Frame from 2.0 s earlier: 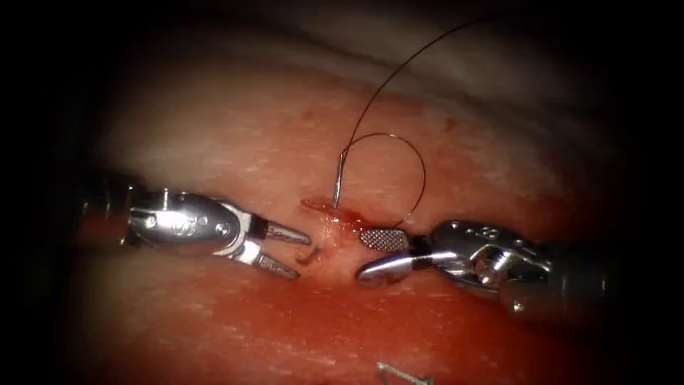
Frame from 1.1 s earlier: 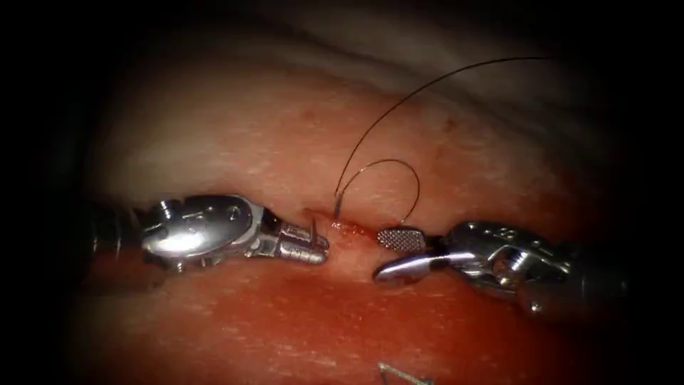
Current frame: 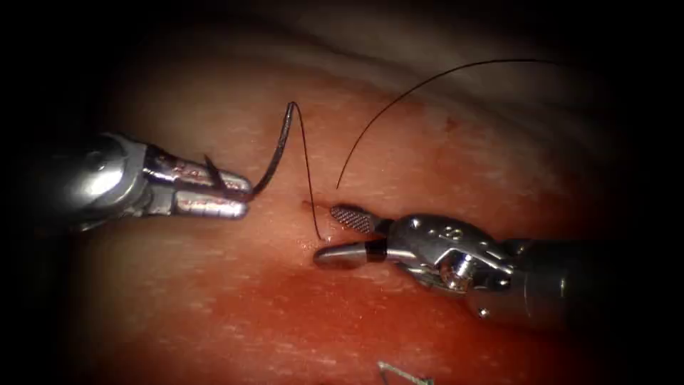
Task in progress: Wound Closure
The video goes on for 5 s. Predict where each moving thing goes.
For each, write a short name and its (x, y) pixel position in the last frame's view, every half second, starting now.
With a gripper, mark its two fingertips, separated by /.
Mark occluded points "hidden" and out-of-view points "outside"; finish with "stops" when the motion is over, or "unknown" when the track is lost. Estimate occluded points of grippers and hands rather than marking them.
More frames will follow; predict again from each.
curved suture needle: (255, 164) (249, 159) (201, 150) (141, 120) (120, 107) (122, 104) (129, 107) (105, 98) (103, 101) stops
black suture thread: (379, 130) (340, 121) (321, 142) (307, 137) (318, 120) (317, 118) (281, 157) (321, 118) (333, 113) (345, 108) (342, 112)
left gripper: (251, 187)/(246, 212) (243, 184)/(237, 210) (178, 175)/(173, 201) (112, 140)/(108, 161) (91, 126)/(88, 146) (96, 119)/(93, 138) (103, 122)/(100, 142) (73, 115)/(71, 132) (71, 117)/(69, 133) stops
right gripper: (330, 212)/(314, 257) (300, 226)/(297, 234) (273, 274)/(269, 284) (286, 256)/(279, 287) (340, 219)/(330, 262) (322, 238)/(318, 249) (240, 324)/(238, 337) (298, 252)/(296, 324) (302, 260)/(299, 304) (305, 268)/(303, 283) (310, 262)/(307, 288)

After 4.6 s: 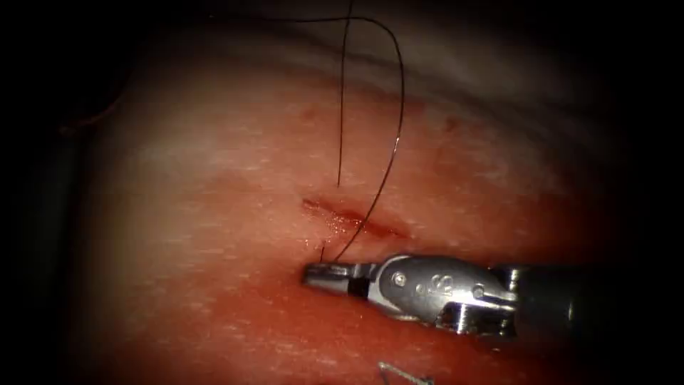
black suture thread: (347, 107) (341, 113) (335, 119) (336, 122) (337, 127) (298, 166) (309, 156) (329, 137) (334, 133) stops
right gripper: (306, 269)/(303, 279) (311, 260)/(308, 291) (317, 250)/(312, 302) (318, 245)/(313, 292) (305, 259)/(302, 270) (262, 320)/(260, 333) (320, 293)/(316, 333) (382, 241)/(375, 303) (359, 180)/(342, 220) (340, 130)/(316, 150) (334, 125)/(320, 138)

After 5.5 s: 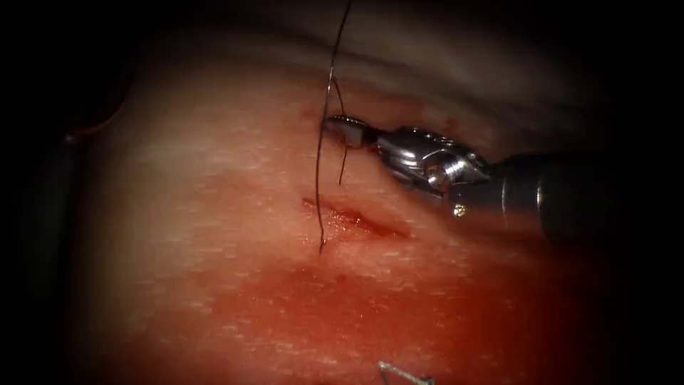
curved suture needle: (103, 114) (94, 171) (103, 160) (105, 107) (156, 136) hidden hidden hidden (116, 192) stops
black suture thread: (330, 128) (283, 113) (284, 137) (286, 137) (277, 130) (277, 127) (294, 127) (279, 134) (262, 141) stops
left gripper: (78, 127)/(75, 142) (73, 192)/(69, 210) (66, 203)/(72, 230) (71, 136)/(64, 183) (155, 172)/(148, 221) outside outside outside (146, 121)/(130, 194) (167, 92)/(153, 163) (187, 64)/(176, 133)
right gripper: (328, 120)/(324, 126) (352, 109)/(328, 139) (370, 120)/(349, 152) (381, 119)/(361, 160) (339, 148)/(317, 203) (304, 168)/(280, 230) (293, 168)/(268, 230) (296, 167)/(272, 231) (302, 167)/(278, 232) stops

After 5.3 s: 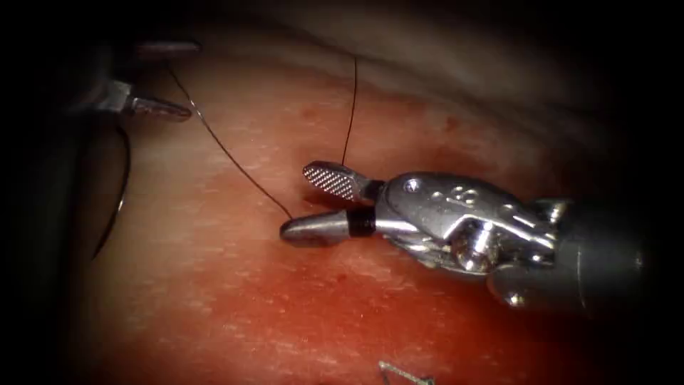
curved suture needle: (116, 192) (116, 204) (119, 209) (124, 213) (124, 217) (124, 221) (124, 221) (124, 221) hidden hidden hidden
black suture thread: (259, 139) (265, 146) (271, 165) (270, 160) (284, 158) (286, 147) (287, 148) (287, 149) (288, 153) (288, 158) (289, 164)
left gripper: (200, 47)/(190, 114) (228, 103)/(226, 115) (277, 169)/(274, 182) (289, 173)/(285, 189) (266, 133)/(259, 166) (230, 63)/(223, 120) (243, 44)/(235, 100) (255, 26)/(247, 79) (234, 25)/(225, 76) (212, 25)/(204, 73) (199, 35)/(189, 83)
right gripper: (303, 170)/(281, 231) (302, 167)/(276, 231) (301, 157)/(268, 227) (311, 190)/(281, 244) (323, 201)/(316, 213) (339, 210)/(333, 220) (337, 210)/(331, 221) stops

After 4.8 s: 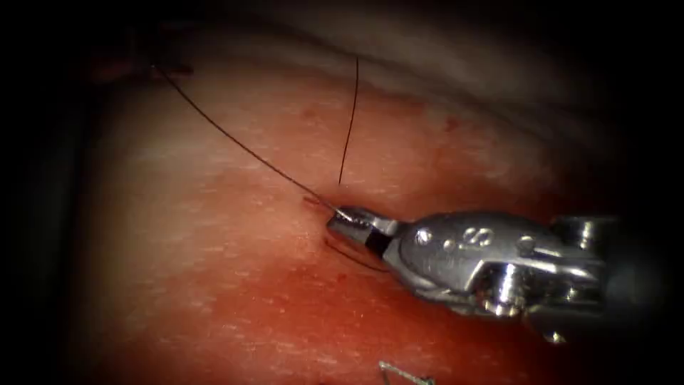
black suture thread: (289, 160) (294, 169) (294, 171) (293, 172) (300, 170) (312, 166) (321, 170) (338, 169) (348, 176) (354, 180) (340, 173)
left gripper: (199, 25)/(191, 71) (204, 51)/(193, 102) (194, 64)/(185, 117) (180, 77)/(173, 122) (173, 90)/(172, 103) (188, 80)/(186, 92) (205, 84)/(203, 95) (238, 84)/(237, 95) (270, 141)/(269, 151) (293, 182)/(291, 193) (290, 153)/(289, 166)
right gripper: (333, 212)/(327, 224) (334, 209)/(328, 221) (336, 207)/(329, 219) (336, 206)/(330, 218) (343, 199)/(327, 232) (374, 171)/(338, 247) (414, 131)/(390, 191) (340, 152)/(333, 167) (336, 129)/(315, 171) (331, 115)/(298, 178) (314, 137)/(284, 198)

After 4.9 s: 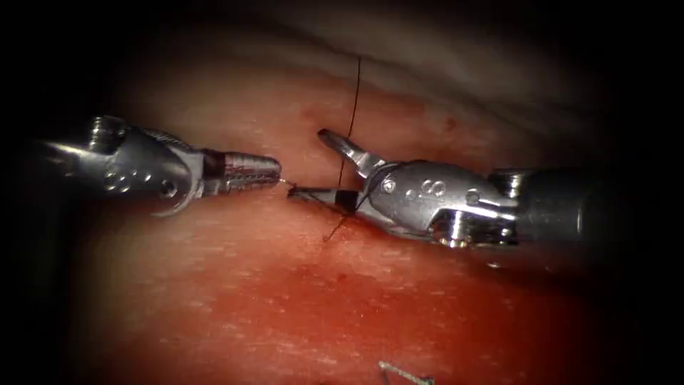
black suture thread: (342, 173) (330, 171) (337, 179) (345, 176) (342, 167) (343, 164) (342, 165) (342, 161) (342, 157) (341, 162) (337, 176)
left gripper: (280, 166)/(279, 179) (332, 103)/(331, 115) (323, 150)/(321, 161) (322, 181)/(321, 192) (332, 154)/(330, 165) (331, 137)/(329, 147) (316, 125)/(314, 134) outside outside outside (390, 0)/(388, 7)
right gripper: (320, 133)/(289, 192) (291, 156)/(264, 220) (305, 135)/(270, 197) (358, 123)/(317, 158) (357, 111)/(318, 137) (339, 107)/(308, 128) (321, 134)/(313, 142) (305, 192)/(297, 200) (289, 250)/(280, 258) (270, 302)/(260, 311) (250, 319)/(239, 329)

